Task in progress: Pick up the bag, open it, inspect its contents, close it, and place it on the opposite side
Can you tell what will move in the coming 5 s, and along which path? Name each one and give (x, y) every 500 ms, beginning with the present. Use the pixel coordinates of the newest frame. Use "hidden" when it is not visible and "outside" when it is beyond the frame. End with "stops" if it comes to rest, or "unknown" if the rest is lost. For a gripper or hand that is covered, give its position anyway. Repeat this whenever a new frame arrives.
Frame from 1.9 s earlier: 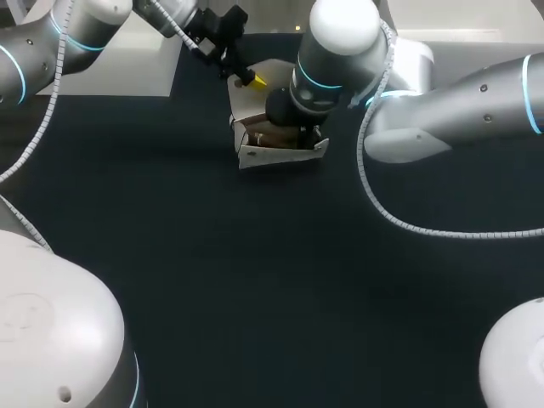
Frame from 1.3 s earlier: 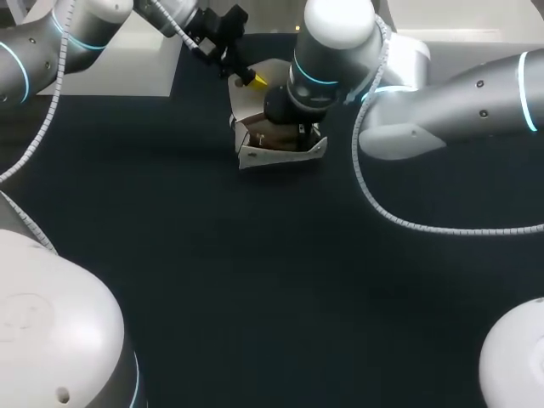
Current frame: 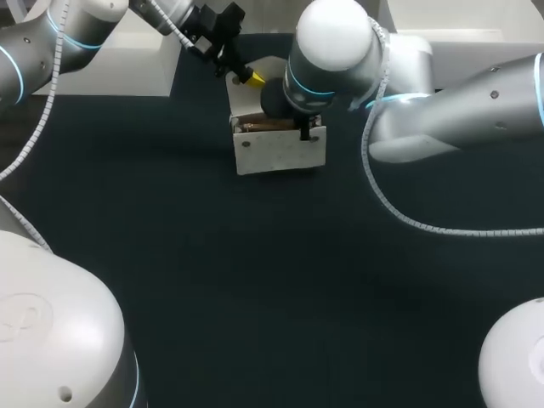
white handbag: (276, 120) (275, 124) (273, 128) (270, 134) (270, 136) (269, 137) (268, 140) (267, 143) (266, 146) stops
robot's left gripper: (258, 78) (258, 83) (259, 88) (257, 100) (256, 101) (257, 102) (260, 108) (258, 114) stops
robot's right gripper: (298, 111) (301, 108) (303, 116) (304, 132) (305, 133) (298, 150) (298, 157) (295, 155) stops

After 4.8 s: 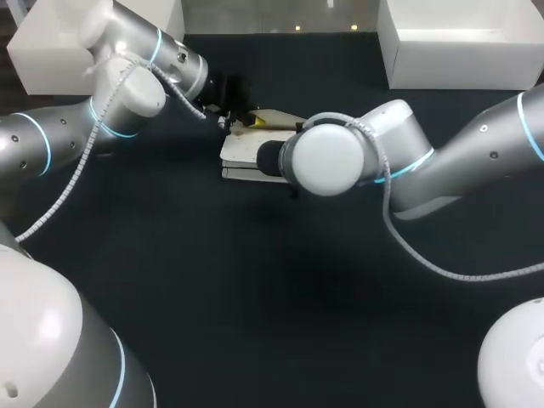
robot's left gripper: (260, 118) (259, 116) (256, 125) (254, 125) (258, 121) (261, 119) (260, 121) (255, 120) (252, 115) (246, 132) (246, 143)

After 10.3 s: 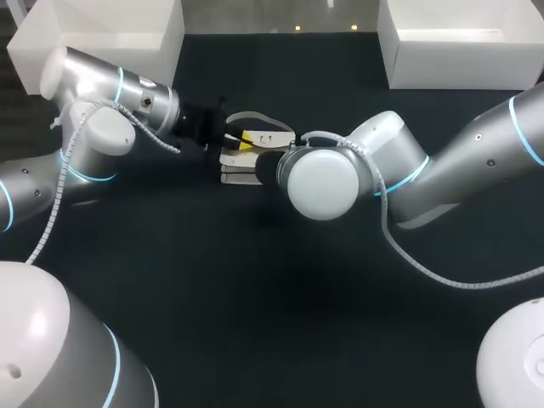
robot's left gripper: (247, 141) (247, 131) (238, 125) (224, 123) (212, 122) (210, 122) (211, 121) (200, 113) (190, 110) (184, 113) (191, 115)
robot's right gripper: (292, 164) (292, 164) (291, 162) (295, 152) (304, 132) (308, 122) (306, 121) (316, 105) (325, 105) (331, 109) (336, 116)

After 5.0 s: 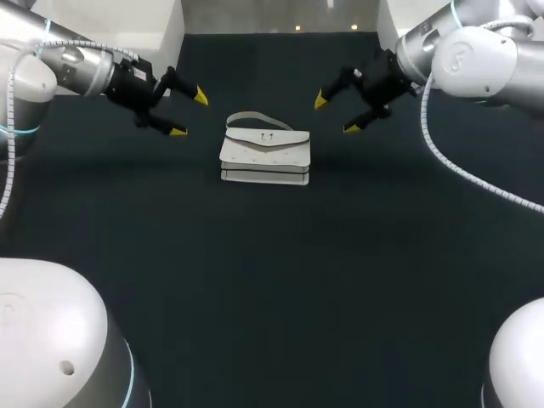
robot's left gripper: (191, 115) (194, 118) (200, 124) (209, 127) (219, 129) (223, 132) (226, 136) (227, 139) (227, 142) (224, 136) (198, 131)
robot's right gripper: (336, 116) (330, 119) (324, 128) (315, 132) (314, 137) (309, 140) (307, 143) (307, 144) (308, 146) (310, 144) (314, 148)

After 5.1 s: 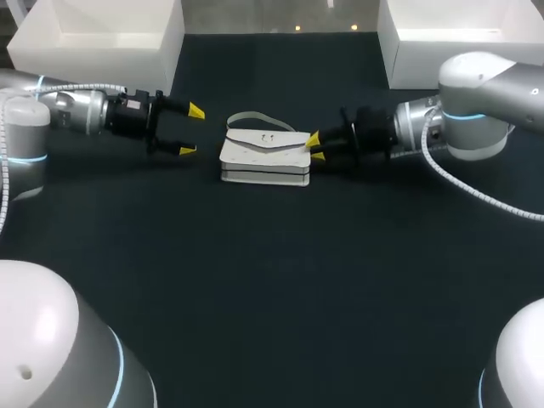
white handbag: (265, 156) (265, 156) (271, 156) (288, 155) (304, 153) (311, 153) (339, 147) (384, 136) (414, 125) (437, 116) (445, 112)
robot's left gripper: (194, 131) (184, 134) (180, 137) (169, 134) (148, 125) (146, 122) (134, 113) (123, 113) (117, 112) (112, 108) (110, 110)
robot's right gripper: (313, 149) (310, 154) (308, 157) (312, 157) (348, 152) (355, 151) (382, 143) (430, 130) (469, 115) (479, 112) (499, 102)

